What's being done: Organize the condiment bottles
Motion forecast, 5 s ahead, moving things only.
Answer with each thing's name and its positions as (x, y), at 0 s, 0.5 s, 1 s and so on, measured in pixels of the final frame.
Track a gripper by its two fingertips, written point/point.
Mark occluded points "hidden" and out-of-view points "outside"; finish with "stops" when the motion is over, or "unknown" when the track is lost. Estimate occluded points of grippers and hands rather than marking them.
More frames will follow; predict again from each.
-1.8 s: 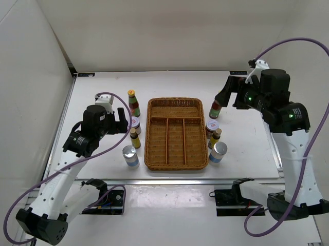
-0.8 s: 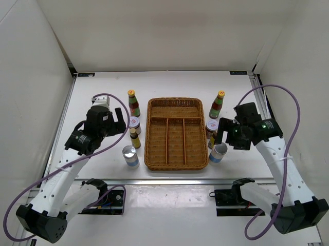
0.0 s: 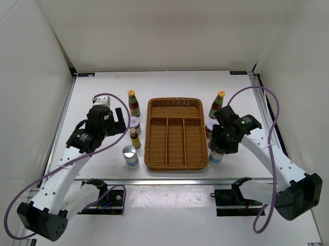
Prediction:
silver can with blue label: (218, 152) (216, 142) (199, 131) (192, 125) (192, 125) (192, 125) (192, 125) (192, 125) hidden hidden (192, 125)
silver can with blue label: (131, 156) (131, 156) (131, 156) (131, 156) (131, 156) (131, 154) (147, 146) (179, 137) (196, 140) stops
robot's left gripper: (106, 127)/(124, 124) (106, 127)/(124, 125) (106, 127)/(124, 125) (112, 132)/(130, 130) (118, 150)/(136, 148) (124, 156)/(139, 154) (132, 133)/(145, 133) (174, 135)/(187, 140) (191, 137)/(202, 144) (191, 136)/(204, 144) (181, 131)/(196, 141)
robot's right gripper: (213, 150)/(226, 152) (212, 141)/(226, 142) (192, 124)/(205, 123) (184, 123)/(201, 122) (186, 115)/(205, 115) (188, 115)/(207, 115) (197, 113)/(217, 112) (220, 108)/(241, 110) (224, 112)/(245, 116) (220, 125)/(237, 128) (211, 129)/(226, 132)

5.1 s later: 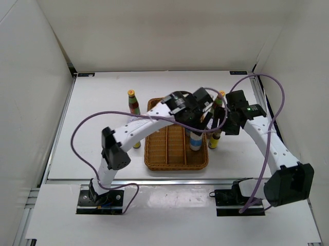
small yellow-label bottle: (214, 138) (214, 138) (214, 138) (216, 131) (215, 118) (192, 110) (177, 121) (176, 124) stops
small yellow-label bottle: (135, 138) (135, 138) (135, 138) (135, 138) (135, 138) (135, 138) (135, 138) (135, 138) (135, 138) (135, 138) (139, 130)
robot's left gripper: (181, 123)/(198, 133) (125, 94)/(148, 98) (94, 119)/(115, 117) (97, 125)/(117, 124) (99, 125)/(118, 124) (99, 125)/(118, 123) (101, 125)/(121, 124) (115, 127)/(133, 129) (123, 129)/(140, 132) (128, 132)/(140, 133) (133, 125)/(139, 126)
robot's right gripper: (211, 130)/(225, 133) (211, 133)/(222, 135) (213, 133)/(220, 135) (215, 132)/(221, 133) (218, 111)/(224, 112) (191, 105)/(197, 104) (174, 116)/(180, 115) (171, 119)/(178, 117) (167, 113)/(184, 108) (175, 98)/(194, 94) (184, 104)/(204, 100)

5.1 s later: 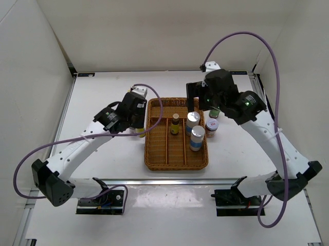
small yellow-label bottle: (140, 128) (168, 138) (176, 140) stops
white-lidded jar: (211, 128) (211, 128) (211, 128) (211, 128) (211, 128) (211, 128) (212, 127) (204, 117) (167, 110) (159, 122) (160, 127)
robot's left gripper: (136, 120)/(143, 121) (166, 128)/(172, 131) (175, 132)/(181, 135) (171, 128)/(187, 137) (129, 104)/(149, 107) (108, 121)/(127, 120) (107, 124)/(126, 122) (108, 127)/(126, 125) (104, 128)/(122, 125) stops
robot's right gripper: (187, 103)/(207, 99) (202, 104)/(223, 102) (209, 106)/(230, 104) (212, 110)/(234, 110) (207, 118)/(225, 120) (204, 124)/(220, 126) (206, 127)/(218, 129) (211, 106)/(225, 107) (165, 113)/(176, 108) (156, 124)/(166, 118) (156, 129)/(165, 123)

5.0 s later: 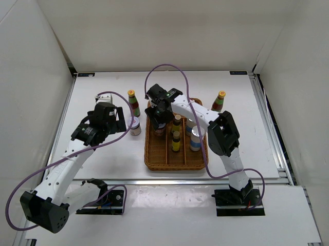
white-lidded jar: (135, 126) (135, 126) (135, 126) (135, 126) (134, 125) hidden (157, 145) stops
robot's left gripper: (103, 127)/(122, 124) (112, 127)/(130, 127) (124, 128)/(141, 129) (125, 125)/(141, 125) (125, 126)/(137, 126) (143, 128)/(156, 132) (150, 140)/(162, 144) (150, 130)/(167, 135) (115, 110)/(134, 110) (100, 125)/(119, 122) (102, 125)/(120, 122)
robot's right gripper: (156, 129)/(165, 123) (150, 113)/(166, 106) (171, 99)/(190, 91) (182, 108)/(201, 99) (184, 109)/(203, 101) (188, 108)/(208, 101) (187, 113)/(207, 107) (189, 112)/(209, 108) (203, 96)/(224, 96) (205, 98)/(224, 97) (215, 93)/(231, 94)

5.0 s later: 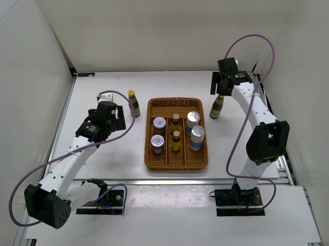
red sauce bottle with yellow cap: (217, 105) (218, 105) (210, 94) (195, 99) (191, 106) stops
red sauce bottle with yellow cap: (134, 104) (134, 104) (134, 104) (134, 104) (134, 104) (134, 104) (134, 104) (132, 103) (158, 90) (161, 102) (161, 103)
robot's left gripper: (102, 125)/(120, 123) (102, 124)/(120, 122) (103, 125)/(121, 123) (103, 125)/(121, 123) (104, 125)/(122, 123) (120, 91)/(138, 89) (123, 97)/(138, 95) (128, 92)/(135, 92) (155, 78)/(161, 78) (159, 91)/(166, 92) (154, 80)/(170, 82)
robot's right gripper: (216, 93)/(232, 94) (219, 96)/(225, 96) (209, 84)/(216, 84) (194, 90)/(200, 89) (186, 93)/(200, 91) (188, 79)/(207, 77) (196, 86)/(216, 83) (198, 90)/(217, 88) (200, 93)/(220, 91) (206, 97)/(227, 95) (208, 99)/(229, 97)

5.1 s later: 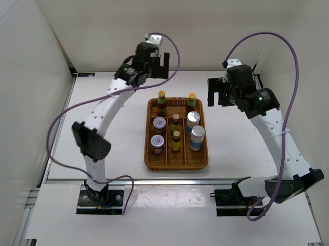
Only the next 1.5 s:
robot's left gripper: (148, 69)/(166, 71) (94, 108)/(115, 108) (82, 119)/(103, 116) (81, 125)/(101, 120)
robot's right gripper: (209, 99)/(230, 97) (210, 108)/(230, 105) (214, 113)/(234, 112) (224, 119)/(246, 120)

